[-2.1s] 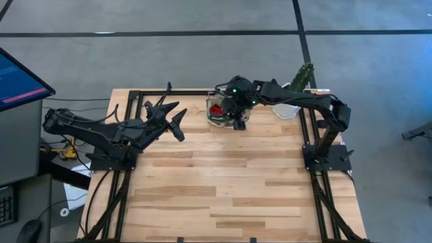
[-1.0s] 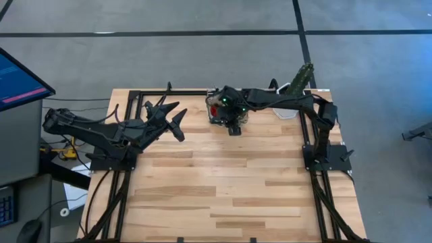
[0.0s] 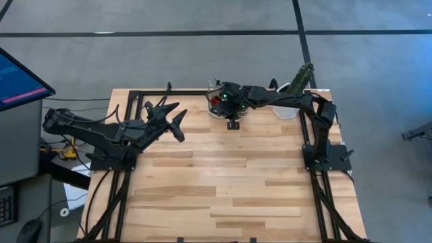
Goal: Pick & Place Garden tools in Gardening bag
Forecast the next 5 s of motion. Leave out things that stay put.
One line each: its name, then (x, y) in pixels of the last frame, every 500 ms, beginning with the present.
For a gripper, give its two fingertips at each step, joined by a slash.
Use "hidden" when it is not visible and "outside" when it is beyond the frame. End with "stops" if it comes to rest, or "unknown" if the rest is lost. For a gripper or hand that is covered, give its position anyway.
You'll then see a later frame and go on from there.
robot's right gripper: (223, 115)/(223, 114) (224, 115)/(224, 112) (223, 110)/(222, 106) (222, 111)/(222, 101) (225, 109)/(225, 100) (234, 113)/(234, 106) (226, 123)/(226, 123) (218, 128)/(218, 128) (217, 129)/(217, 129) (215, 121)/(215, 121) (222, 114)/(222, 114)

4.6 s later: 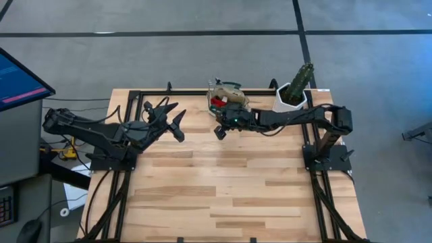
robot's right gripper: (216, 119)/(216, 119) (223, 113)/(223, 113) (225, 107)/(225, 107) (229, 111)/(229, 111) (230, 113)/(230, 113) (229, 118)/(230, 113) (227, 116)/(229, 108) (225, 119)/(226, 112) (225, 113)/(225, 111) (229, 110)/(229, 109) (229, 113)/(229, 113)

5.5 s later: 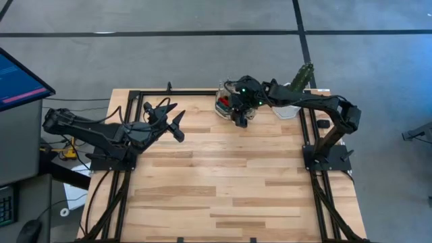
beige and green gardening bag: (236, 104) (236, 105) (236, 105) (236, 105) (240, 106) (244, 106) (248, 106) stops
robot's left gripper: (177, 103)/(184, 109) (177, 103)/(184, 109) (177, 103)/(184, 109) (177, 103)/(184, 109) (177, 103)/(184, 109) (177, 103)/(184, 109) (179, 104)/(185, 109) (188, 105)/(189, 106) (192, 118)/(192, 118) (172, 123)/(172, 123) (162, 120)/(162, 120)
robot's right gripper: (228, 111)/(228, 111) (226, 96)/(226, 96) (227, 82)/(227, 82) (228, 84)/(228, 84) (227, 97)/(227, 96) (230, 90)/(231, 88) (257, 89)/(258, 87) (256, 104)/(256, 104) (247, 121)/(247, 121) (261, 119)/(261, 119) (281, 111)/(281, 111)

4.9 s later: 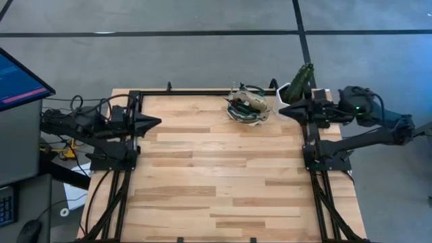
robot's left gripper: (162, 120)/(162, 120) (153, 116)/(153, 116) (141, 111)/(141, 111) (131, 108)/(131, 108) (135, 115)/(135, 115) (142, 123)/(142, 123) (154, 132)/(154, 132) (164, 140)/(164, 141) (168, 142)/(168, 142) stops
robot's right gripper: (278, 112)/(278, 112) (287, 109)/(287, 109) (298, 106)/(298, 106) (306, 108)/(306, 108) (308, 113)/(308, 113) (310, 116)/(310, 116) (284, 128)/(284, 128) (271, 138)/(271, 138) stops

